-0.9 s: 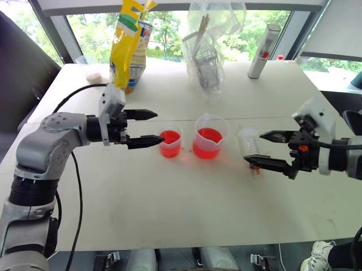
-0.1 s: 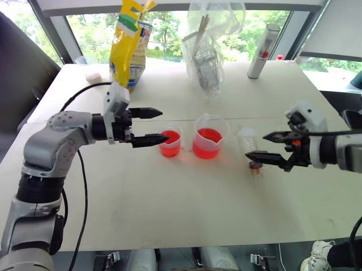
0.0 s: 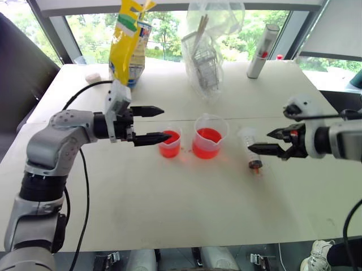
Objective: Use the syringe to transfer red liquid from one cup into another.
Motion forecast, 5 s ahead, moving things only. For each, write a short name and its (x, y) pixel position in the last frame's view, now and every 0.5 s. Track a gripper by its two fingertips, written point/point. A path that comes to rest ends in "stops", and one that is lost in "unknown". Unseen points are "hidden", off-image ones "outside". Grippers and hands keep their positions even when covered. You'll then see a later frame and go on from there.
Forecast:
clear plastic syringe with orange tip: (251, 147) (252, 148) (254, 148) (247, 124) (225, 82) (212, 111) (211, 113) (211, 113) (212, 112) (213, 111) (208, 109)
left gripper: (165, 112)/(172, 136) (166, 112)/(175, 136) (168, 111)/(178, 136) (173, 102)/(183, 125) (182, 88)/(189, 112) (200, 75)/(208, 100) (214, 76)/(225, 98) (218, 86)/(220, 90) (219, 82)/(220, 85) (219, 78)/(221, 81) (212, 58)/(218, 69)
right gripper: (266, 135)/(248, 147) (259, 135)/(246, 147) (252, 134)/(243, 146) (245, 114)/(235, 121) (232, 76)/(214, 80) (218, 105)/(202, 110) (216, 108)/(200, 113) (217, 109)/(200, 114) (218, 109)/(201, 114) (218, 108)/(202, 114) (213, 111)/(197, 117)

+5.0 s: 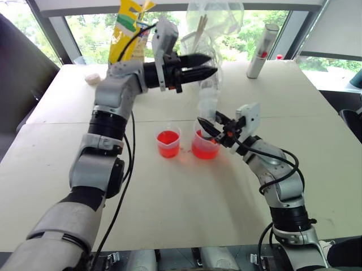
clear plastic syringe with orange tip: (208, 109) (192, 94) (176, 80) (166, 96) (166, 98) (167, 100) (167, 101) (167, 103) (167, 102) (174, 89) (209, 61)
left gripper: (212, 58)/(218, 69) (179, 57)/(189, 71) (147, 55)/(160, 73) (139, 45)/(150, 60) (155, 56)/(160, 64) (164, 64)/(166, 68) (164, 68)/(166, 72) (164, 71)/(166, 75) (165, 71)/(169, 79) (160, 72)/(173, 93) (150, 78)/(161, 98)
right gripper: (213, 111)/(197, 117) (197, 94)/(180, 103) (181, 78)/(163, 89) (169, 93)/(154, 103) (170, 95)/(155, 105) (171, 96)/(156, 106) (170, 97)/(156, 107) (170, 97)/(155, 107) (170, 93)/(155, 103) (178, 81)/(162, 92) (214, 51)/(197, 59)

